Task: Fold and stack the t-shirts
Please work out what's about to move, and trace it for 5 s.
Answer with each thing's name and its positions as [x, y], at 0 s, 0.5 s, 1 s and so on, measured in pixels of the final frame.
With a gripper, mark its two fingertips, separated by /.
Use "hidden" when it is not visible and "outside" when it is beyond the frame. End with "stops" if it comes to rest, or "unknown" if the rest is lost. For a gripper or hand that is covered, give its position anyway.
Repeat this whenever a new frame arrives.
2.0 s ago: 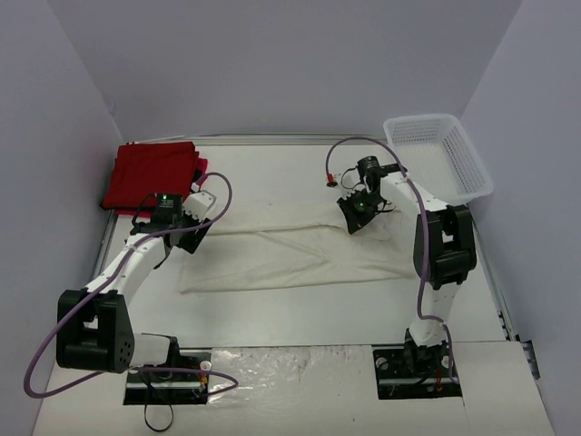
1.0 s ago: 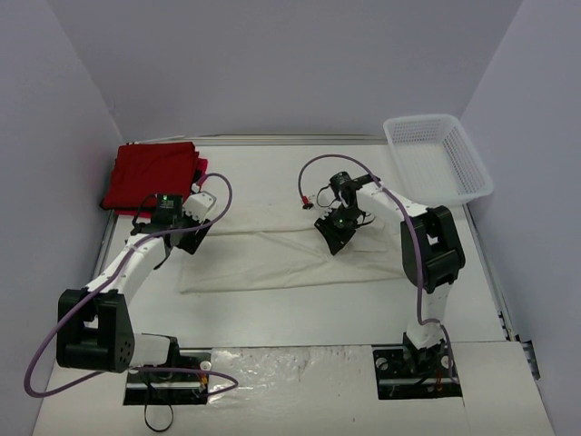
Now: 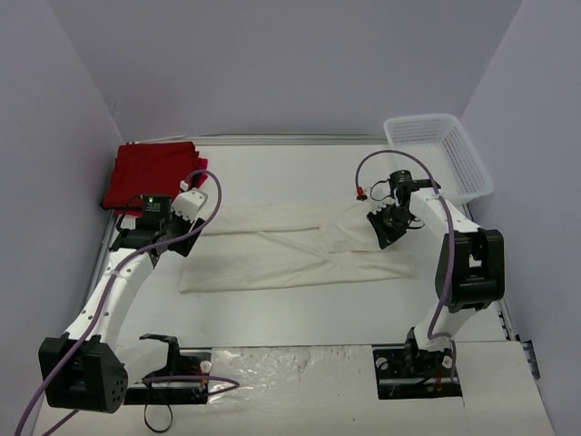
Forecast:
white t-shirt: [298, 246] [297, 244] [293, 231] [283, 218] [274, 207] [274, 207] [274, 207] [274, 207] [275, 208] [278, 211] [286, 218]
robot's left gripper: [168, 232]/[187, 243] [163, 237]/[183, 248] [164, 234]/[184, 244] [165, 222]/[184, 232] [166, 219]/[184, 228] [181, 227]/[186, 229] [199, 226]/[199, 226] [197, 223]/[197, 223] [201, 230]/[201, 230] [205, 243]/[205, 243] [229, 260]/[229, 260]
robot's right gripper: [380, 249]/[380, 249] [376, 255]/[376, 255] [367, 219]/[367, 219] [342, 169]/[342, 169] [347, 160]/[347, 160] [362, 184]/[362, 184] [383, 239]/[383, 239] [374, 248]/[374, 248] [376, 251]/[376, 251] [379, 248]/[379, 248] [381, 246]/[381, 246]

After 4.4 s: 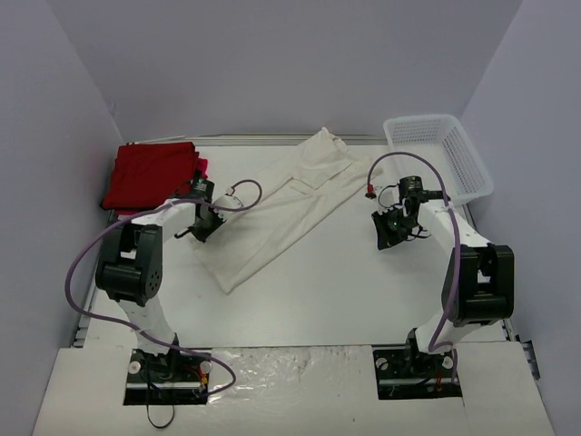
white t-shirt: [277, 210] [283, 216] [304, 226] [315, 234] [319, 237] [319, 237] [319, 237] [318, 234] [318, 224] [317, 219] [317, 218]
robot's left gripper: [203, 239]/[203, 239] [219, 253]/[219, 253] [258, 279]/[258, 279] [293, 299]/[293, 299] [297, 295]/[297, 295] [234, 221]/[234, 221] [202, 225]/[202, 225] [202, 226]/[202, 226] [204, 227]/[204, 227] [204, 227]/[204, 227] [205, 214]/[211, 220]
robot's right gripper: [379, 249]/[379, 249] [380, 246]/[380, 246] [382, 246]/[382, 246] [383, 246]/[383, 246] [382, 246]/[382, 246] [373, 196]/[373, 196] [350, 188]/[350, 188] [348, 190]/[348, 190] [333, 172]/[333, 172] [329, 164]/[329, 164] [352, 156]/[355, 154]

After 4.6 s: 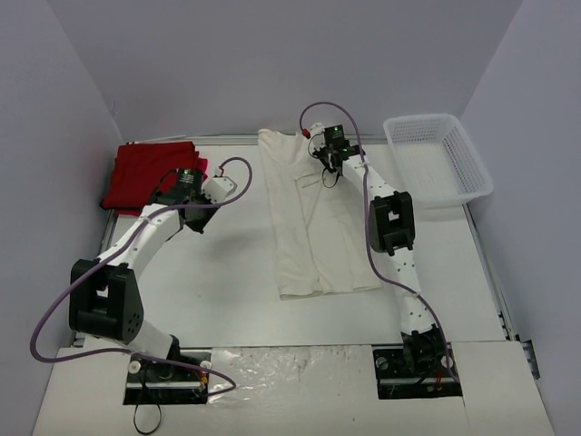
white t-shirt: [317, 218] [317, 218] [317, 217] [317, 217] [317, 217] [317, 217] [314, 217] [307, 215] stops
robot's left gripper: [203, 225]/[203, 225] [216, 218]/[222, 226] [258, 262]/[260, 274] [283, 285]/[282, 298] [292, 289]/[291, 301] [293, 291]/[293, 293] [279, 289]/[279, 289] [270, 282]/[270, 282] [263, 277]/[263, 277] [259, 276]/[259, 276] [258, 277]/[258, 277]
robot's right gripper: [331, 164]/[331, 164] [359, 168]/[362, 166] [392, 228]/[398, 226] [397, 241]/[404, 239] [398, 241]/[404, 239] [398, 242]/[405, 240] [390, 242]/[396, 239] [365, 254]/[369, 247] [342, 274]/[342, 267] [339, 289]/[339, 282] [333, 300]/[333, 293]

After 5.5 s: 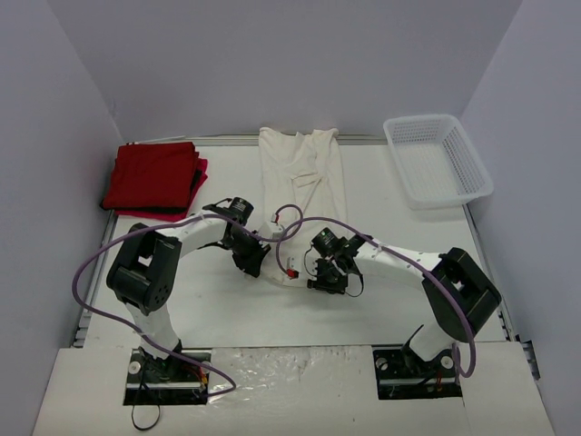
white t-shirt: [304, 212] [304, 211] [304, 213] [299, 217] [293, 221] [293, 220] [293, 215] [293, 208] [293, 203] [294, 199] [294, 197]
robot's left gripper: [258, 277]/[258, 277] [257, 277]/[257, 277] [255, 279]/[255, 279] [254, 287]/[254, 287] [248, 296]/[248, 296] [249, 298]/[249, 298] [252, 265]/[252, 265] [255, 239]/[255, 239] [253, 223]/[253, 223] [256, 208]/[256, 208] [255, 206]/[255, 206]
robot's right gripper: [331, 293]/[331, 289] [330, 285]/[330, 285] [335, 287]/[335, 287] [338, 289]/[338, 289] [334, 291]/[334, 291] [336, 287]/[336, 287] [336, 270]/[336, 270] [333, 233]/[333, 233] [330, 210]/[330, 210] [332, 200]/[332, 200] [328, 196]/[328, 196]

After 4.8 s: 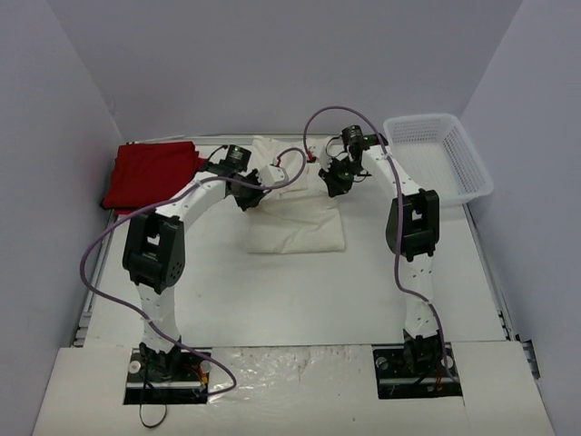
robot's left gripper: [256, 206]/[256, 206] [255, 196]/[257, 199] [239, 190]/[246, 202] [243, 244]/[248, 258] [247, 239]/[252, 252] [250, 244]/[253, 253] [253, 250]/[253, 250] [255, 253]/[255, 253] [254, 255]/[254, 255] [254, 259]/[254, 259] [252, 263]/[252, 263]
robot's right gripper: [330, 196]/[330, 196] [330, 188]/[330, 187] [343, 191]/[345, 188] [354, 221]/[358, 217] [363, 227]/[367, 223] [362, 238]/[366, 233] [360, 239]/[364, 234] [344, 251]/[347, 241] [336, 254]/[339, 245] [335, 255]/[337, 247] [337, 250]/[337, 250]

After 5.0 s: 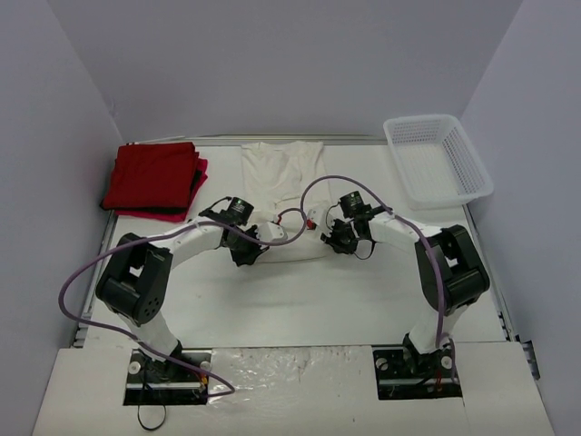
white t-shirt: [288, 203] [298, 221] [296, 234] [297, 231] [296, 227] [295, 221] [297, 212] stops
robot's left gripper: [252, 264]/[252, 264] [246, 271]/[246, 271] [242, 279]/[242, 279] [245, 252]/[245, 252] [243, 234]/[243, 234] [244, 214]/[244, 214] [248, 202]/[249, 204] [232, 187]/[238, 196] [208, 206]/[218, 212] [193, 210]/[205, 212] [199, 215]/[210, 218]
robot's right gripper: [337, 252]/[337, 252] [346, 267]/[346, 267] [347, 266]/[347, 266] [348, 235]/[348, 235] [342, 211]/[342, 211] [337, 202]/[337, 202] [331, 194]/[332, 191] [341, 184]/[345, 179] [315, 202]/[320, 190] [277, 246]/[279, 234] [269, 253]/[270, 243]

